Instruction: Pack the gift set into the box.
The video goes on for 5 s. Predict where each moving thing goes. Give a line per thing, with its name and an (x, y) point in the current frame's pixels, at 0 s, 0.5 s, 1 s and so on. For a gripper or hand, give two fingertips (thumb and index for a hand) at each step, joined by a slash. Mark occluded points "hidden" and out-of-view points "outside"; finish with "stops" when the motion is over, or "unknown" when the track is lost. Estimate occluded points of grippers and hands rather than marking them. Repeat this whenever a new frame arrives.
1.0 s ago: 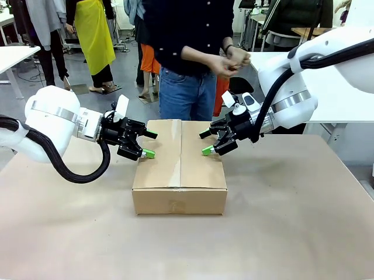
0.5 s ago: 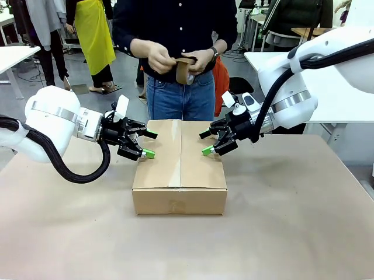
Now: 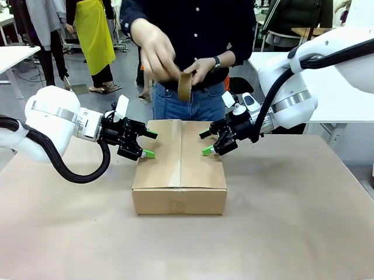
brown packing tape roll: (185, 86) (184, 98) (182, 105) (181, 105) hidden hidden hidden hidden hidden hidden hidden
brown packing tape strip: (178, 75) (180, 123) (181, 152) (179, 155) (179, 159) (179, 163) (178, 166) stops
hand on the left: (178, 75)/(170, 79) (182, 156)/(175, 162) (190, 202)/(180, 208) (201, 191)/(184, 197) (198, 164)/(186, 176) (194, 137)/(187, 155) (189, 116)/(185, 138) (174, 119)/(170, 135) (159, 122)/(155, 132) (146, 128)/(143, 138) (144, 132)/(142, 142)
hand on the right: (184, 72)/(193, 83) (183, 89)/(191, 101) (181, 100)/(190, 112) (180, 101)/(189, 113) (181, 105)/(189, 115) (183, 109)/(189, 117) (187, 114)/(191, 120) (199, 120)/(203, 127) (211, 125)/(215, 133) (215, 126)/(219, 135) (218, 129)/(224, 135)
robot's left gripper: (155, 156)/(158, 136) (155, 156)/(158, 136) (155, 156)/(158, 136) (155, 156)/(158, 136) (155, 156)/(158, 136) (155, 156)/(158, 136) (155, 156)/(158, 136) (155, 156)/(158, 136) (155, 156)/(158, 136) (155, 156)/(158, 136) (115, 140)/(124, 115)
robot's right gripper: (201, 138)/(203, 152) (201, 138)/(203, 152) (201, 138)/(203, 152) (201, 138)/(203, 152) (201, 138)/(203, 152) (201, 138)/(203, 152) (201, 138)/(203, 152) (201, 138)/(203, 152) (201, 138)/(203, 152) (201, 138)/(203, 152) (227, 108)/(234, 126)

